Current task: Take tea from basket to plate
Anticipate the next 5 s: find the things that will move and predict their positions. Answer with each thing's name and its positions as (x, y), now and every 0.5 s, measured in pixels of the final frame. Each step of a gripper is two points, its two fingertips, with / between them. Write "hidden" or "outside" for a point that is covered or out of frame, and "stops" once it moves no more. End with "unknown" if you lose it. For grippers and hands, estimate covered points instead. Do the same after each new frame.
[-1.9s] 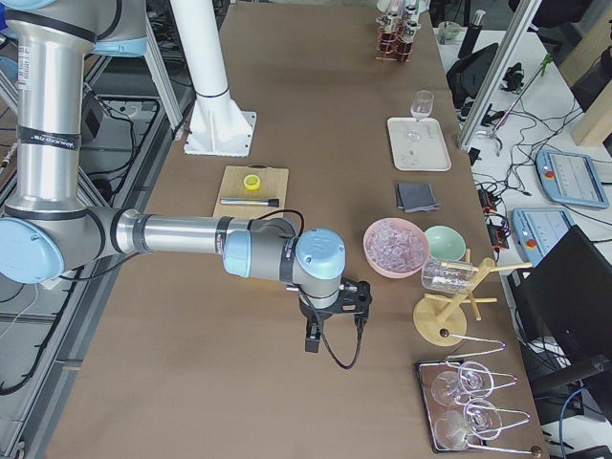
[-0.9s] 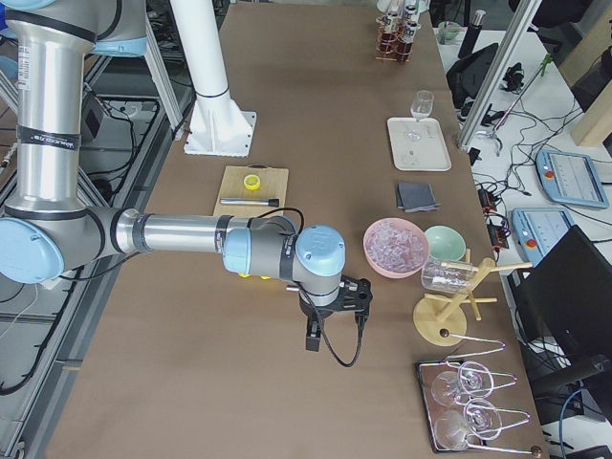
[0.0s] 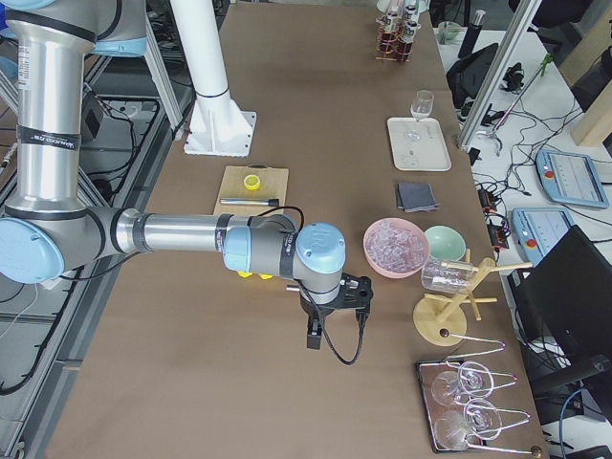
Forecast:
robot's right gripper: (320, 306)/(316, 341) (320, 306)/(315, 341) (320, 306)/(315, 341) (320, 305)/(315, 341) (322, 299)/(318, 335) (330, 266)/(329, 300) (347, 201)/(355, 233) (348, 147)/(365, 171) (351, 121)/(369, 142) (356, 120)/(380, 135) (359, 124)/(384, 134)

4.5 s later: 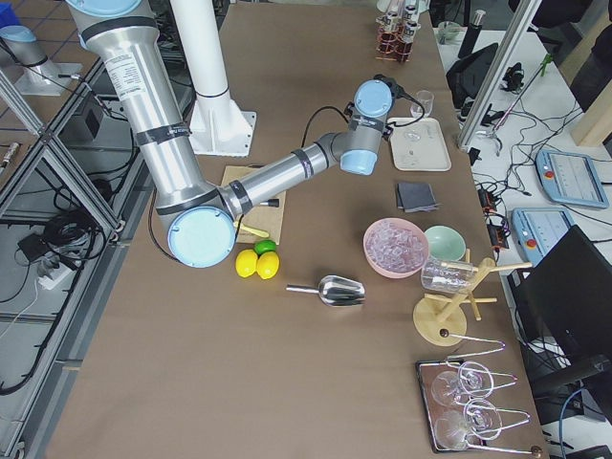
copper wire basket: (396, 36) (396, 36) (396, 36) (396, 36) (396, 36) (396, 36) (389, 27) (382, 15) (365, 32) (349, 50) (337, 68)
tea bottle with white cap: (405, 38) (405, 38) (405, 38) (405, 38) (405, 38) (405, 38) (399, 29) (391, 19) (376, 36) (362, 54) (351, 73)
tea bottle with white cap: (387, 33) (387, 33) (387, 33) (387, 33) (387, 33) (387, 33) (381, 23) (373, 11) (357, 25) (341, 39) (329, 57)
tea bottle with white cap: (405, 27) (405, 27) (405, 27) (405, 27) (405, 27) (405, 27) (399, 18) (391, 8) (377, 21) (362, 35) (351, 51)
robot's left gripper: outside outside outside outside outside outside outside outside outside outside (352, 13)/(358, 12)
robot's right gripper: (355, 120)/(379, 136) (359, 123)/(384, 133) (350, 133)/(376, 141) (341, 124)/(367, 132) (336, 113)/(362, 119) (329, 97)/(355, 102) (325, 96)/(350, 100) (325, 99)/(350, 103) (324, 102)/(350, 106) (325, 103)/(350, 108) (324, 107)/(349, 112)

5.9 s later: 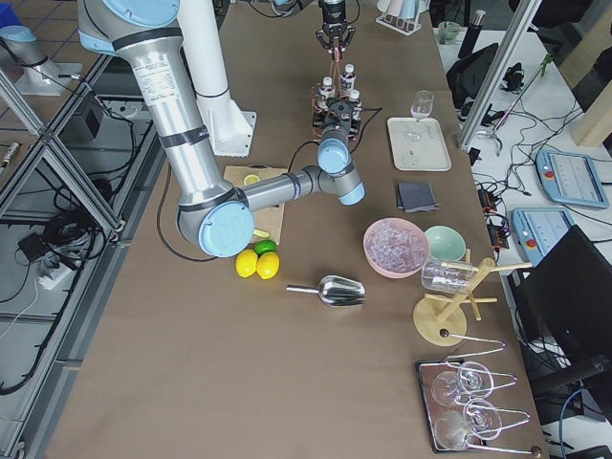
copper wire basket: (335, 109) (327, 115) (320, 121) (321, 122) stops
tea bottle with white cap: (351, 116) hidden hidden hidden hidden hidden hidden hidden hidden (342, 129) (342, 128)
tea bottle with white cap: (323, 103) (317, 108) (312, 113) (311, 114) (311, 114) (311, 115) (313, 115) stops
tea bottle with white cap: (345, 90) (339, 97) (334, 103) (333, 103) (333, 103) (333, 103) (334, 103) stops
robot's left gripper: (336, 60)/(341, 59) (332, 72)/(338, 71) stops
robot's right gripper: (324, 112)/(350, 117) (327, 112)/(352, 117) (330, 110)/(355, 116) (327, 110)/(352, 116) (329, 108)/(353, 115) (333, 110)/(356, 115) (334, 107)/(357, 111) (335, 105)/(358, 109) (334, 107)/(356, 112) (339, 107)/(354, 112) (343, 107)/(351, 110)

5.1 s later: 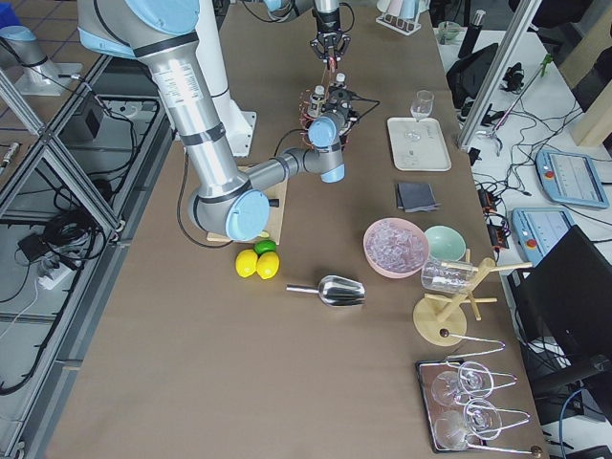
copper wire basket: (325, 122) (326, 123) (326, 123) (326, 122) (325, 120) (325, 119) (332, 107) (341, 92) (356, 73) (387, 47) (394, 43)
tea bottle with white cap: (342, 127) (349, 114) (357, 101) (378, 107) (403, 117) (427, 126) (425, 132) (419, 137) (415, 138) stops
tea bottle with white cap: (316, 112) (316, 112) (316, 112) (316, 111) (316, 110) (316, 109) (322, 97) (331, 82) (348, 63) (380, 40) (387, 36)
tea bottle with white cap: (337, 99) hidden hidden hidden hidden (337, 99) (344, 87) (353, 73) (369, 56) (398, 34) (405, 30)
robot's left gripper: (330, 71)/(336, 70) (329, 70)/(335, 69) (329, 71)/(335, 70) (329, 71)/(335, 70) (329, 68)/(335, 67) (328, 65)/(334, 64) (333, 57)/(339, 55) (344, 37)/(350, 36) (362, 19)/(368, 18) outside outside
robot's right gripper: (342, 107)/(350, 110) (345, 95)/(353, 98) (354, 78)/(362, 81) (391, 65)/(400, 69) (436, 79)/(445, 83) (440, 98)/(448, 102) (430, 109)/(437, 113) (426, 112)/(432, 117) (421, 114)/(428, 118) (417, 115)/(424, 119) (414, 112)/(425, 118)

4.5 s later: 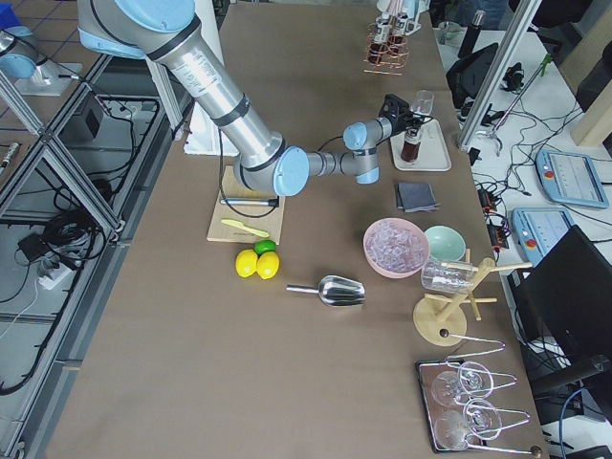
copper wire basket: (386, 48) (393, 43) (401, 38) (405, 37) stops
tea bottle with white cap: (380, 40) (386, 37) (393, 33) stops
tea bottle with white cap: (398, 34) (405, 30) (411, 27) stops
robot's right gripper: (417, 115)/(424, 119) (415, 112)/(425, 117) (411, 105)/(430, 114) (416, 99)/(439, 107) (408, 109)/(433, 116) (393, 135)/(418, 144) (367, 172)/(386, 193) (328, 224)/(337, 254) (300, 277)/(298, 311) (289, 308)/(279, 342) (297, 310)/(285, 344)

